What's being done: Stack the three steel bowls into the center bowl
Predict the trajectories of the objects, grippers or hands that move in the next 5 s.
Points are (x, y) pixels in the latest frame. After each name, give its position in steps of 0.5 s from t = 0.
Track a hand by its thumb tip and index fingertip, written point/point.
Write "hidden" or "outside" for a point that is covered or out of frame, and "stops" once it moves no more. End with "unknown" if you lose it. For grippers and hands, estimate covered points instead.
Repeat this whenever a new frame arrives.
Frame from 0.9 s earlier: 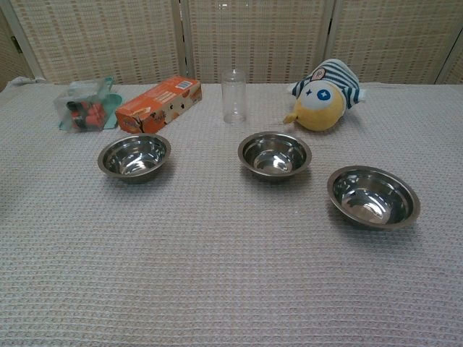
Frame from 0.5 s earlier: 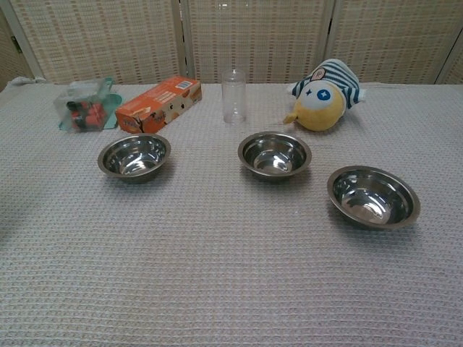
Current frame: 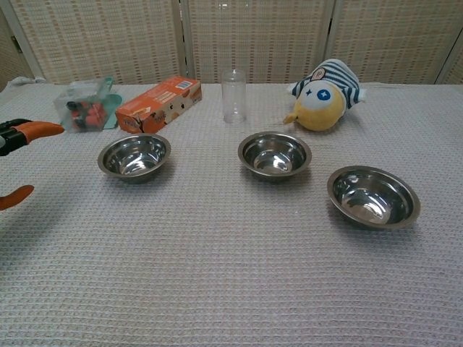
steel bowl: (135, 158) (135, 158) (137, 157) (156, 152) (186, 128) (243, 144) (277, 154) stops
steel bowl: (373, 197) (373, 197) (373, 197) (373, 197) (373, 197) (373, 197) (373, 197) (373, 197) (373, 197) (373, 197) (361, 134)
left robot hand: (33, 187)/(63, 130) (85, 187)/(103, 157) (124, 185)/(130, 177) (138, 172)/(139, 167) (166, 142)/(168, 135) (219, 150)/(228, 128) (242, 150)/(258, 113) (108, 151)/(130, 104) outside outside outside
right robot hand: outside outside outside outside outside outside outside outside (408, 234)/(373, 187) (378, 233)/(367, 220) (370, 164)/(368, 155)

